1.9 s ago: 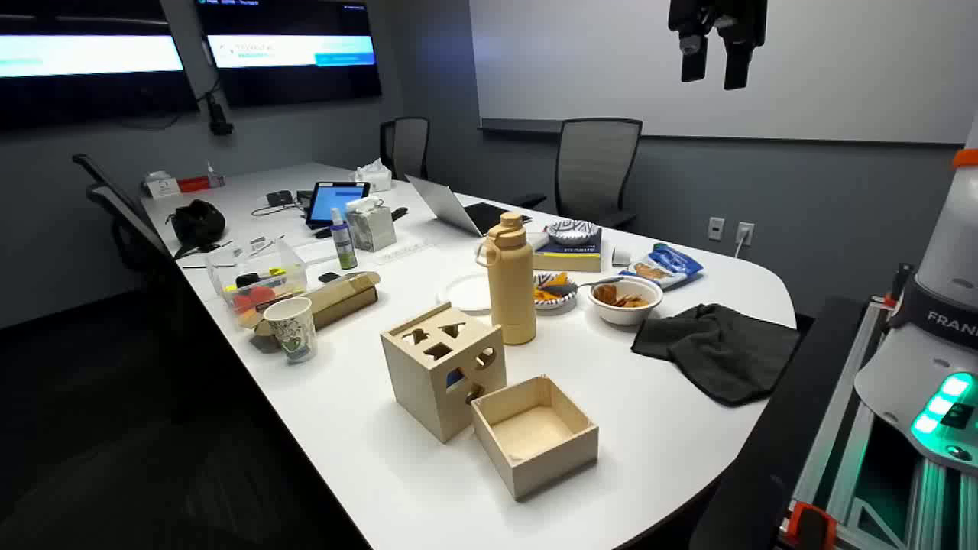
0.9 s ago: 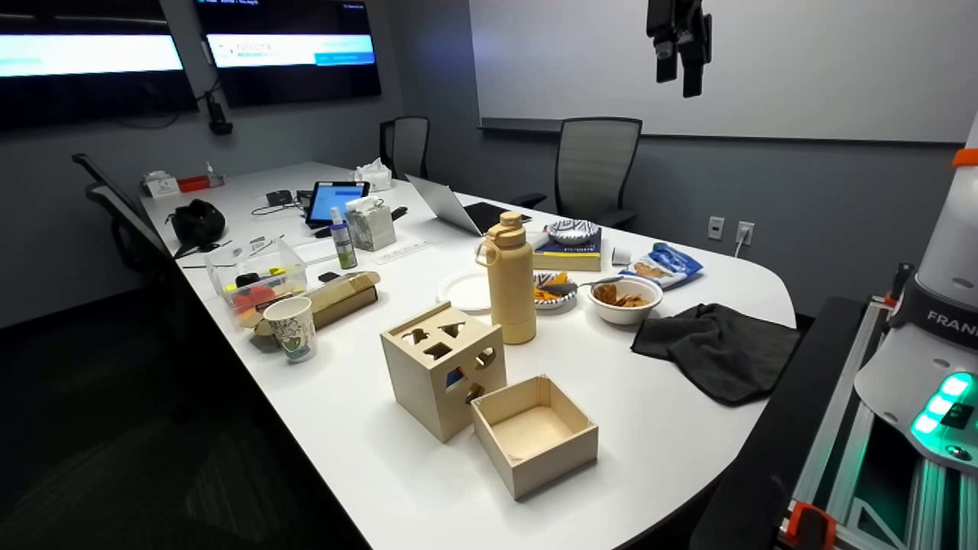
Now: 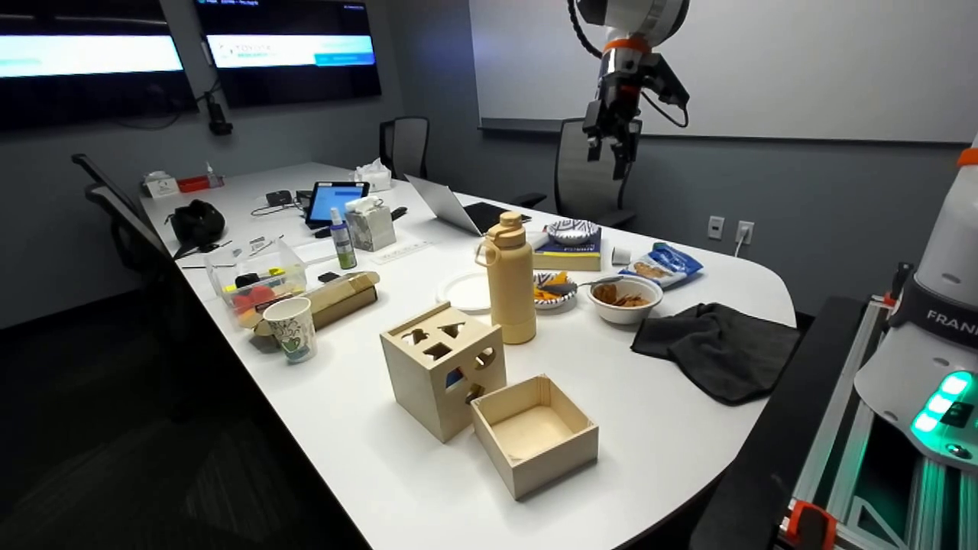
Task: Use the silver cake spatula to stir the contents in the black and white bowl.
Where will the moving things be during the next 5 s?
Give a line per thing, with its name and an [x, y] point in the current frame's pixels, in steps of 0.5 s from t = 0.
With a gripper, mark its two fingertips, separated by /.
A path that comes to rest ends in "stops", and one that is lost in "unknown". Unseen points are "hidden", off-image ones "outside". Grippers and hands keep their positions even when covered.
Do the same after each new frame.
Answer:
silver cake spatula: [578, 286] [578, 286] [578, 286] [578, 286] [578, 286] [578, 286] [578, 285] [578, 283] [577, 277] [577, 262] [579, 240]
gripper: [619, 182]/[596, 165] [635, 227]/[610, 210] [638, 254]/[612, 236] [635, 273]/[609, 253] [629, 283]/[603, 262] [624, 289]/[598, 269] [619, 294]/[600, 279] [611, 290]/[607, 287] [613, 284]/[612, 283] [619, 253]/[618, 252] [616, 221]/[615, 220]

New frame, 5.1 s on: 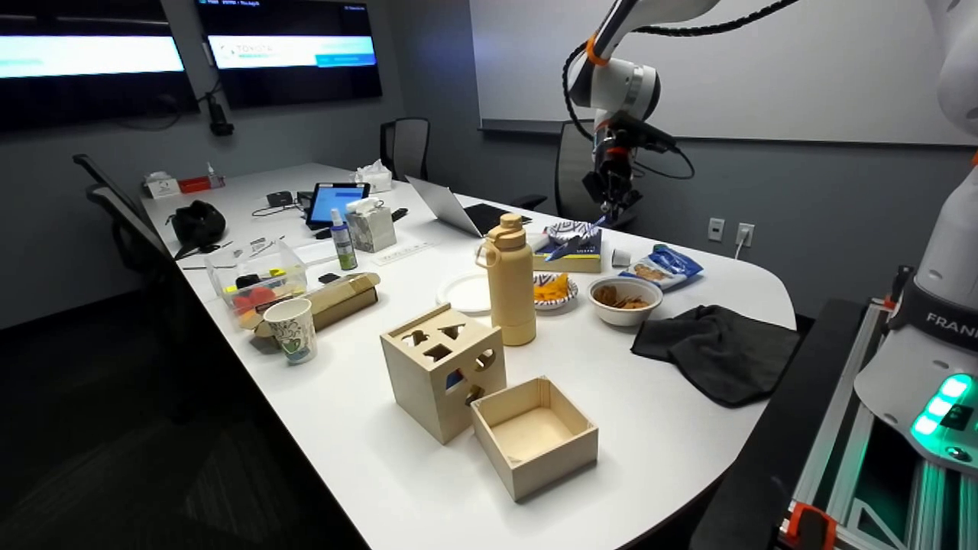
silver cake spatula: [579, 237] [578, 262] [579, 267] [572, 270] [568, 268] [562, 269] [565, 268] [571, 267] [575, 266] [567, 270] [559, 273]
gripper: [614, 222]/[613, 222] [605, 243]/[603, 243] [603, 255]/[601, 255] [597, 258]/[595, 258] [592, 253]/[591, 252] [587, 255]/[585, 255] [582, 255]/[581, 255] [586, 256]/[585, 256] [597, 251]/[596, 251] [595, 255]/[594, 255] [585, 256]/[583, 256]

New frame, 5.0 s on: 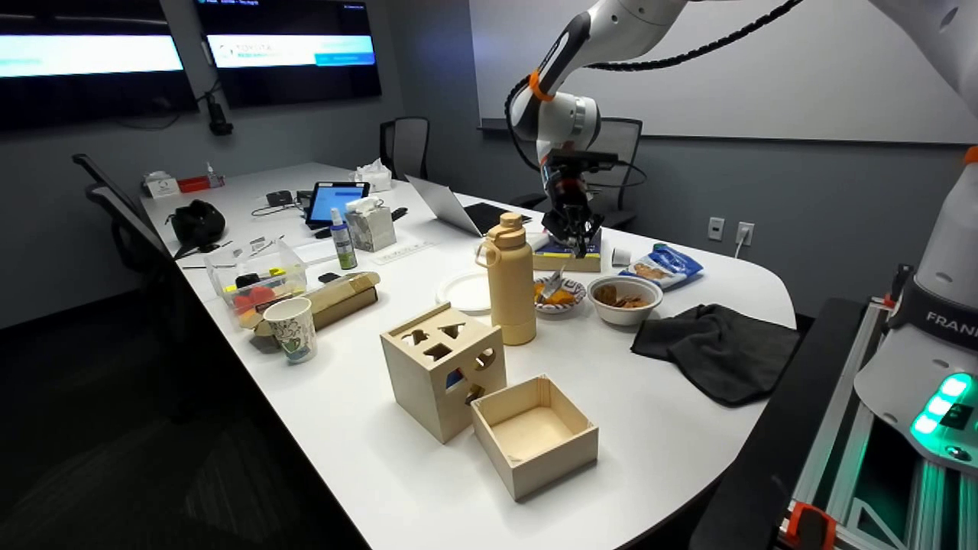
silver cake spatula: [559, 273] [563, 266] [575, 265] [577, 267] [578, 269] [583, 267] [592, 261] [598, 258] [599, 263] [592, 264] [581, 262]
black and white patterned bowl: [556, 296] [560, 295] [566, 294] [568, 296] [570, 298] [573, 299] [576, 297] [577, 296] [577, 295] [572, 294] [564, 291]
gripper: [585, 256]/[583, 256] [585, 256]/[583, 256] [595, 256]/[594, 257] [606, 249]/[605, 249] [610, 246]/[608, 246] [603, 242]/[602, 242] [609, 237]/[608, 238] [615, 236]/[614, 237] [619, 239]/[618, 240] [611, 243]/[609, 244] [601, 245]/[599, 245]

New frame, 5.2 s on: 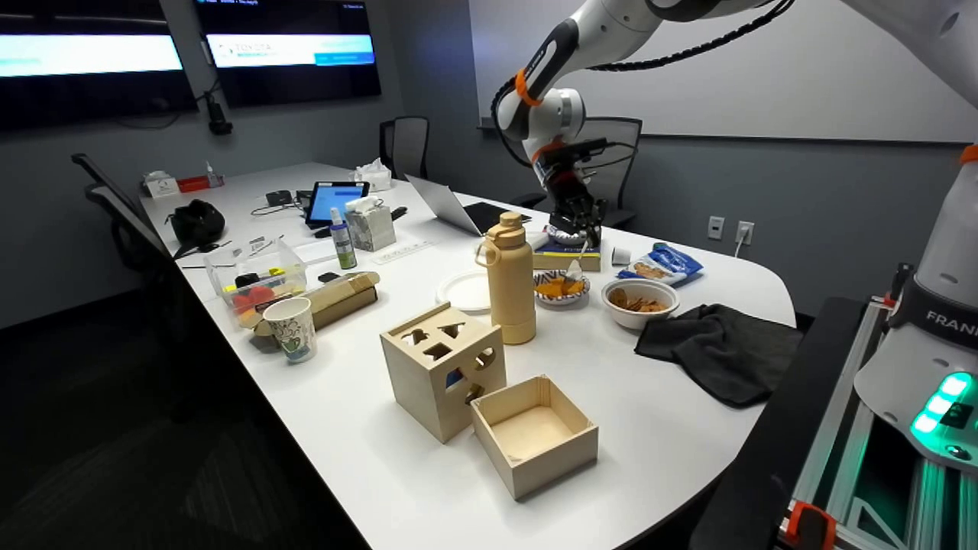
silver cake spatula: [579, 261] [585, 256] [596, 263] [595, 267] [593, 265] [596, 259] [601, 262] [599, 266] [592, 266] stops
gripper: [599, 246]/[597, 246] [603, 241]/[601, 242] [613, 246]/[611, 247] [615, 242]/[613, 243] [611, 245]/[609, 245] [614, 240]/[612, 241] [619, 241]/[617, 242] [621, 242]/[619, 243] [613, 245]/[611, 245] [605, 247]/[604, 247] [616, 243]/[615, 243]

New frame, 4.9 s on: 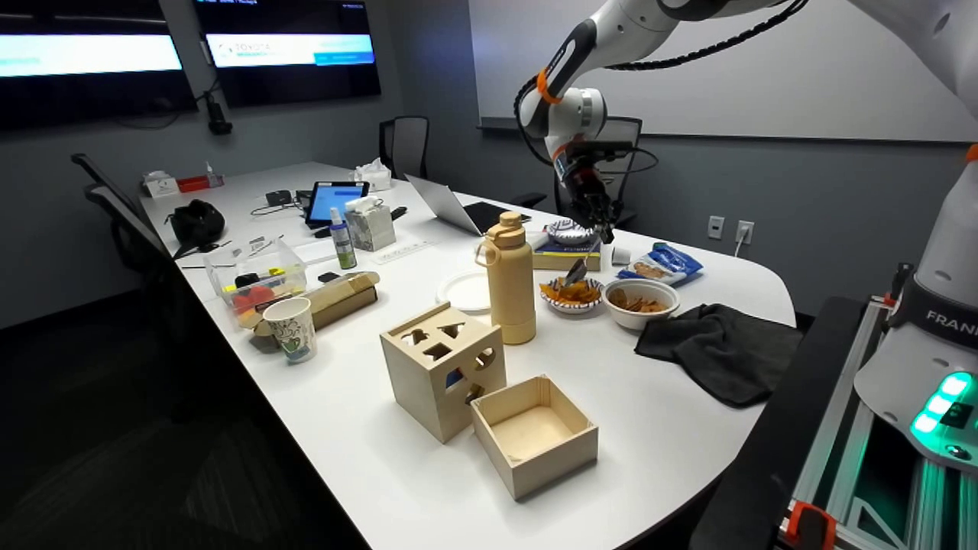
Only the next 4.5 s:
silver cake spatula: [585, 260] [598, 265] [599, 270] [599, 275] [601, 279] [599, 282] [597, 285] [598, 287] stops
gripper: [612, 242]/[611, 242] [627, 249]/[626, 249] [624, 261]/[623, 261] [629, 268]/[628, 268] [636, 272]/[634, 272] [632, 277]/[631, 277] [630, 280]/[629, 279] [632, 283]/[631, 283] [643, 289]/[625, 281] [651, 287]/[615, 270]

